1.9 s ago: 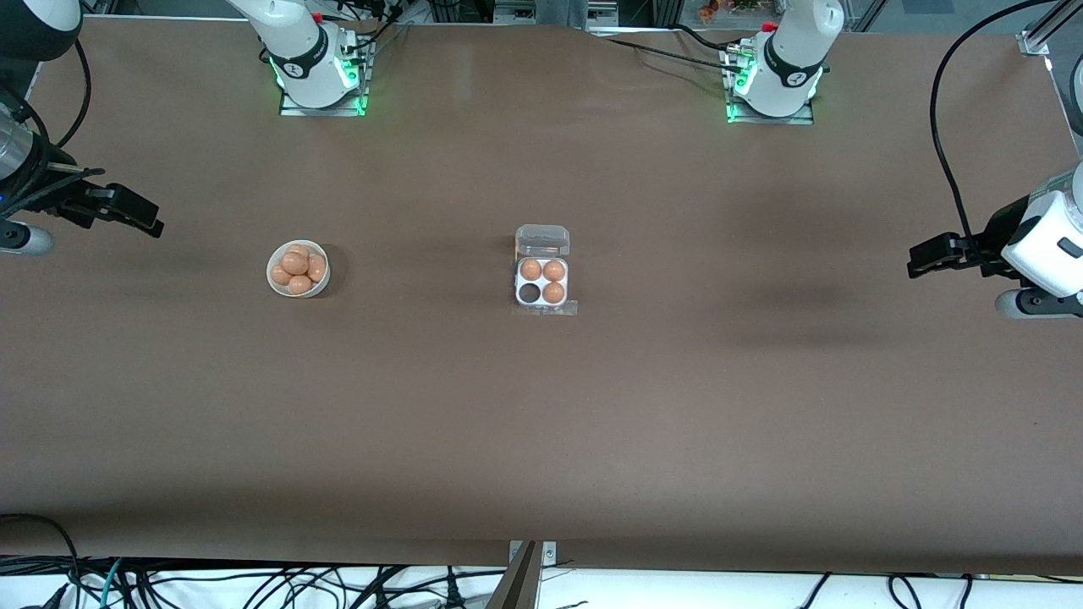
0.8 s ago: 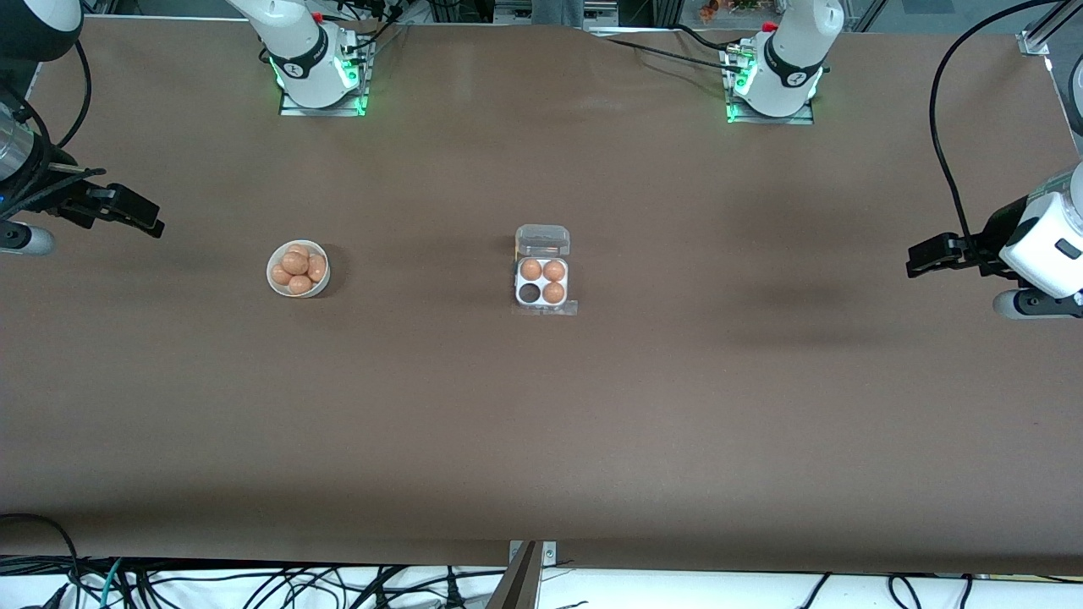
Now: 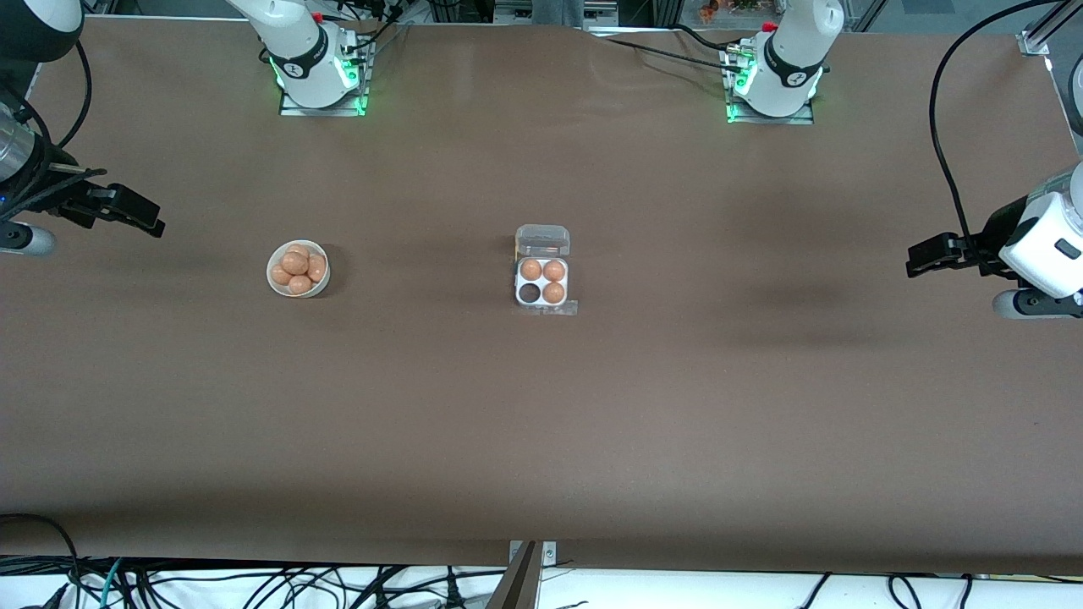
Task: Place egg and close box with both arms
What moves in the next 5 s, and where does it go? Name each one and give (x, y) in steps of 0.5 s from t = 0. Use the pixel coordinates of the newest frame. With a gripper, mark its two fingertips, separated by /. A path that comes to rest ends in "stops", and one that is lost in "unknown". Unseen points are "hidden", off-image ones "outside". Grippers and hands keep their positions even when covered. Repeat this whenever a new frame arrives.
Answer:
robot's right gripper: (96, 223)/(158, 231) (96, 223)/(159, 231) (96, 223)/(159, 231) (130, 231)/(190, 237) (202, 266)/(255, 267) (252, 274)/(299, 273) (270, 270)/(315, 269) stops

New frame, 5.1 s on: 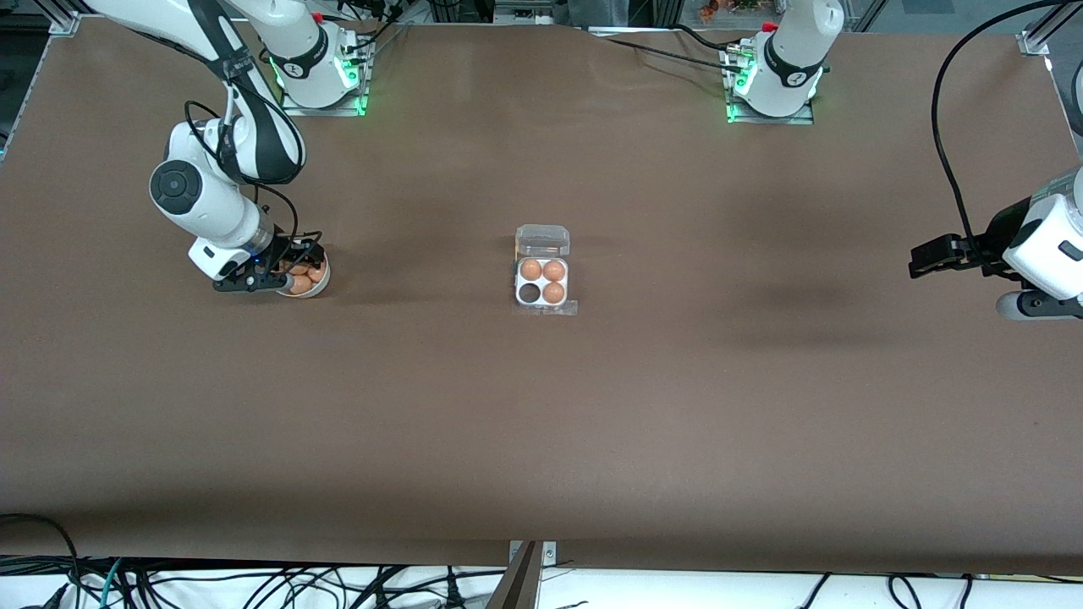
brown egg: (294, 264) (298, 262) (299, 262) (300, 262) (297, 259) (291, 259) (325, 266) (402, 281) (472, 292) (515, 291) (532, 291)
robot's right gripper: (277, 268)/(316, 265) (281, 269)/(312, 267) (287, 269)/(312, 266) (288, 270)/(311, 266) (283, 270)/(306, 266) (273, 270)/(296, 266) (276, 272)/(300, 268) (371, 283)/(395, 284) (458, 294)/(481, 300) (498, 288)/(521, 294) (517, 291)/(539, 296)

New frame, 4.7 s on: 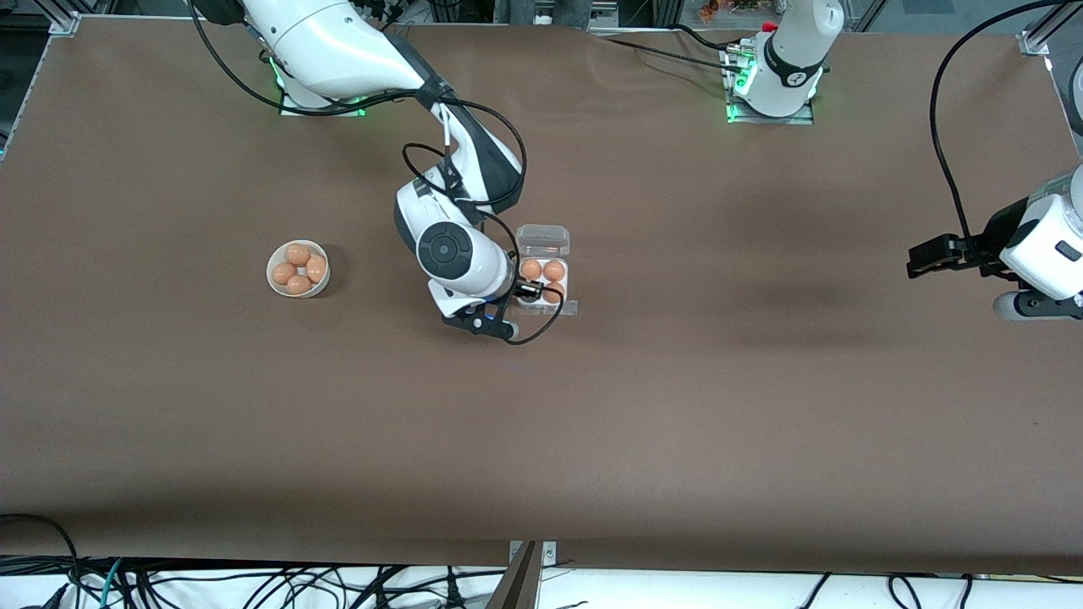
clear plastic egg box lid: (541, 240) (541, 240) (541, 240) (541, 240) (541, 240) (541, 240) (541, 240) hidden hidden (541, 272) (541, 279)
robot's left gripper: (912, 271)/(980, 268) (913, 271)/(980, 268) (913, 271)/(980, 268) (847, 263)/(913, 265) (687, 223)/(737, 219) (602, 176)/(607, 175) (575, 172)/(579, 171) (551, 182)/(556, 181) (541, 207)/(545, 206) (548, 245)/(552, 244) (555, 277)/(575, 271)
robot's right gripper: (505, 287)/(528, 292) (521, 291)/(543, 297) (515, 290)/(549, 299) (494, 313)/(537, 322) (388, 341)/(436, 348) (279, 342)/(332, 351) (131, 299)/(193, 305) (65, 210)/(125, 219) (82, 215)/(144, 223) stops

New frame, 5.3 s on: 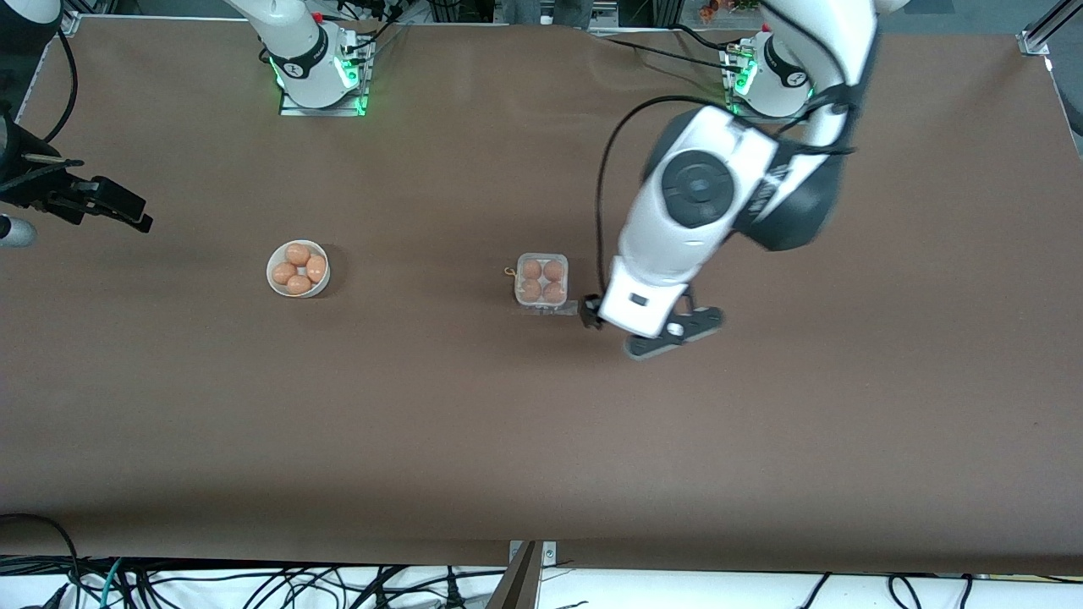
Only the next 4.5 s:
robot's left gripper: (597, 322)/(642, 306) (705, 339)/(764, 322) (844, 332)/(913, 322) (913, 287)/(985, 284) (905, 242)/(974, 241) (913, 227)/(982, 226) (924, 222)/(994, 220) stops

